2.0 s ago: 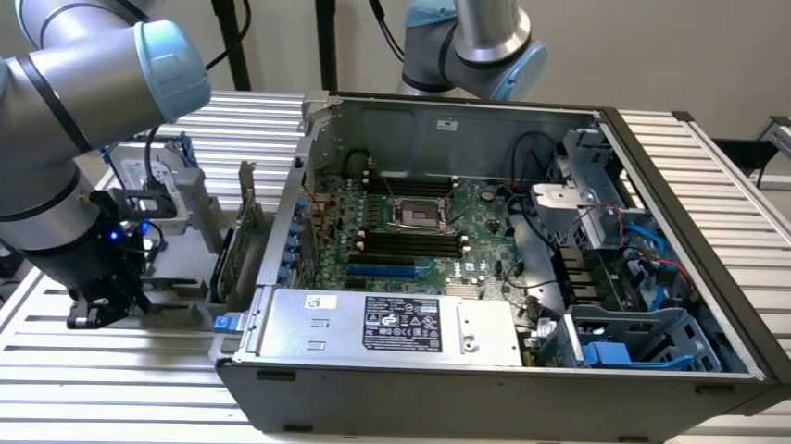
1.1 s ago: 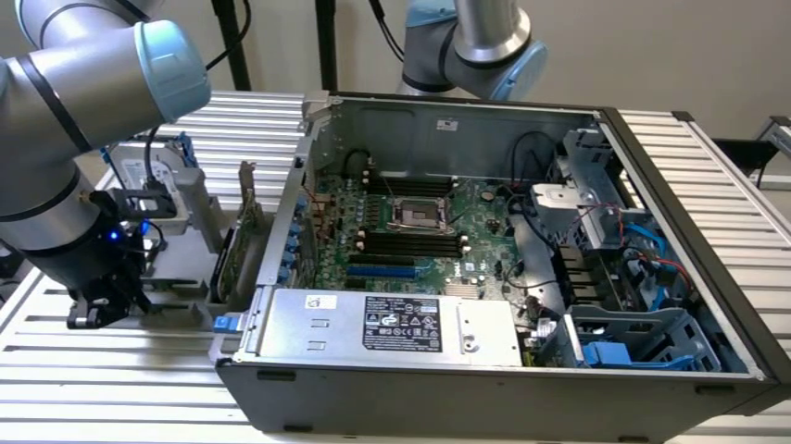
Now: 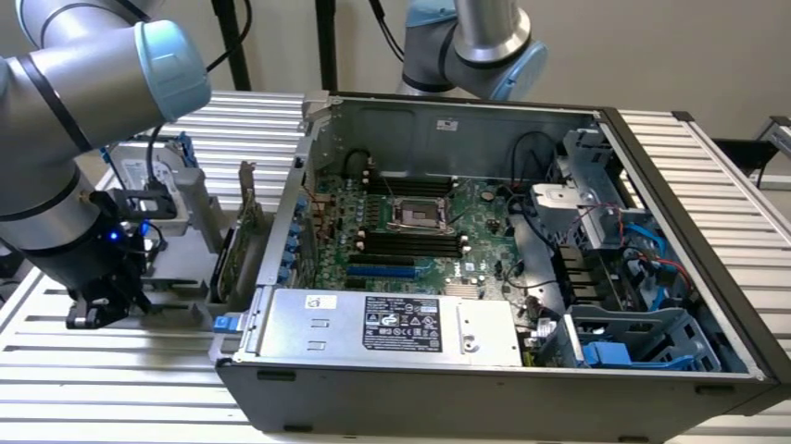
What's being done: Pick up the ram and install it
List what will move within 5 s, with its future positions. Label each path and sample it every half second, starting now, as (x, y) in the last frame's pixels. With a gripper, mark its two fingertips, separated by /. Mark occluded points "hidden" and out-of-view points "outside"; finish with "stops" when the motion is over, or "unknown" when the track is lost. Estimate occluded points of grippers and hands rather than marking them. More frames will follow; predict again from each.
green RAM stick: (138, 308) (135, 304) (129, 297) (120, 287) (112, 276) (109, 262) (111, 247) (120, 232) (130, 215) (140, 201) (154, 189)
gripper: (140, 308)/(139, 311) (138, 306)/(137, 309) (134, 299)/(133, 302) (128, 289)/(127, 292) (122, 277)/(121, 280) (119, 263)/(117, 265) (119, 247)/(117, 250) (124, 231)/(123, 234) (134, 215)/(133, 217) (148, 199)/(147, 202) (165, 187)/(164, 190)

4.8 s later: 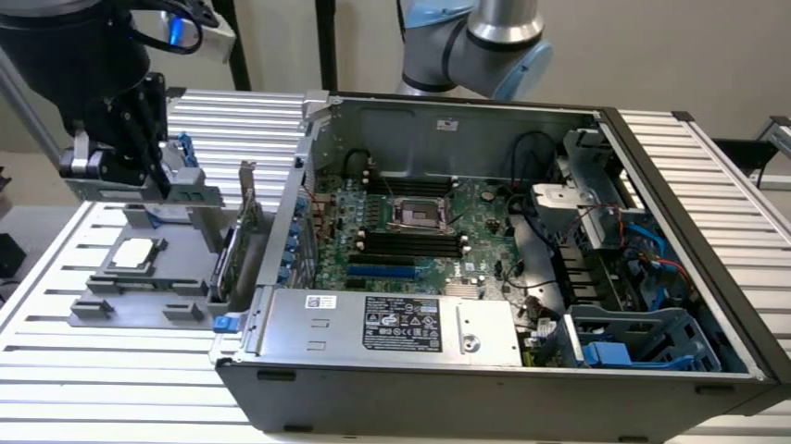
green RAM stick: (146, 192) (165, 184) (185, 177) (208, 176) (232, 175) (255, 175) (280, 176) (307, 176) (331, 176) (357, 176) (376, 173)
gripper: (158, 191)/(157, 194) (176, 182)/(175, 185) (196, 176)/(194, 179) (218, 173)/(217, 176) (242, 173)/(241, 176) (266, 173)/(265, 176) (291, 174)/(290, 177) (316, 174)/(315, 177) (341, 175)/(340, 178) (365, 175)/(365, 178) (388, 172)/(388, 175)

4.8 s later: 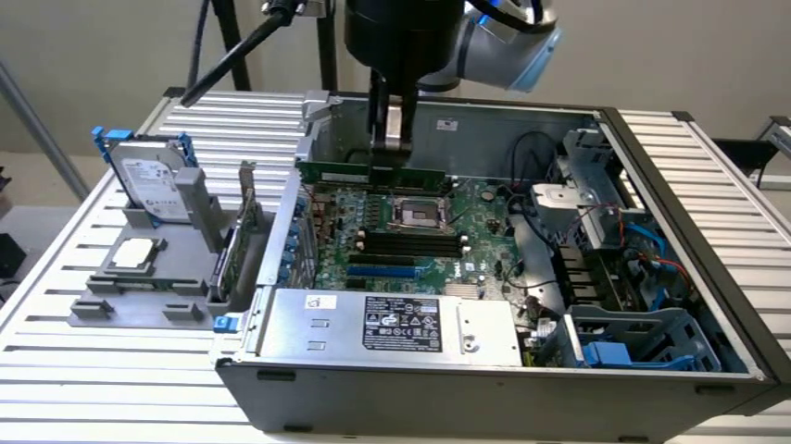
green RAM stick: (372, 176) (382, 168) (392, 159) (402, 155) (413, 151) stops
gripper: (380, 174)/(380, 177) (393, 166)/(393, 168) (401, 155)/(401, 158) (411, 150)/(412, 152) (421, 148)/(421, 151) stops

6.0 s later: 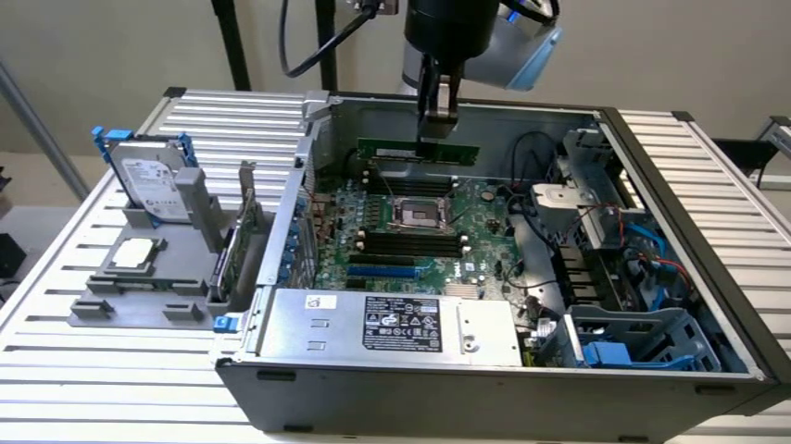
green RAM stick: (418, 152) (418, 158) (418, 164) (418, 170) (418, 176) (419, 183) (420, 190) (420, 197) (420, 203) (419, 210) (419, 217)
gripper: (424, 150)/(424, 152) (424, 156)/(424, 158) (424, 163)/(424, 165) (424, 169)/(424, 171) (425, 175)/(425, 177) (425, 181)/(425, 184) (425, 189)/(425, 191) (426, 196)/(426, 198) (425, 203)/(426, 205) (425, 209)/(425, 211) (424, 215)/(424, 217)

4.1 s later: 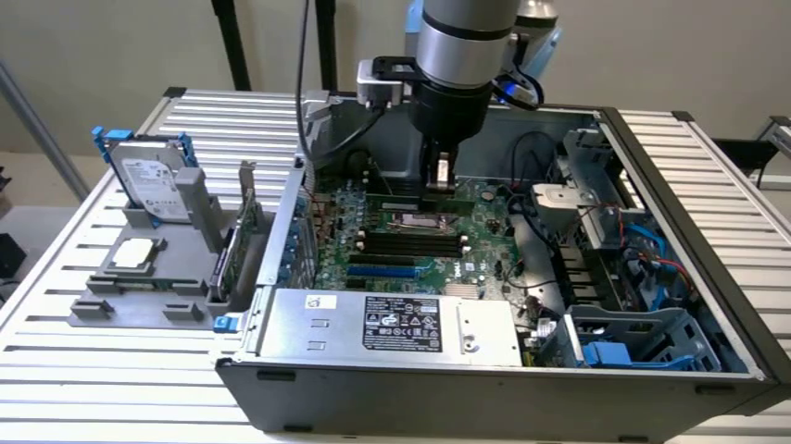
green RAM stick: (420, 205) (419, 212) (419, 218) (418, 223) (417, 228) (417, 232) (416, 235) stops
gripper: (425, 204)/(425, 206) (425, 210)/(425, 213) (424, 216)/(424, 218) (423, 221)/(423, 223) (423, 226)/(423, 228) (422, 230)/(422, 232) (421, 233)/(421, 235) stops

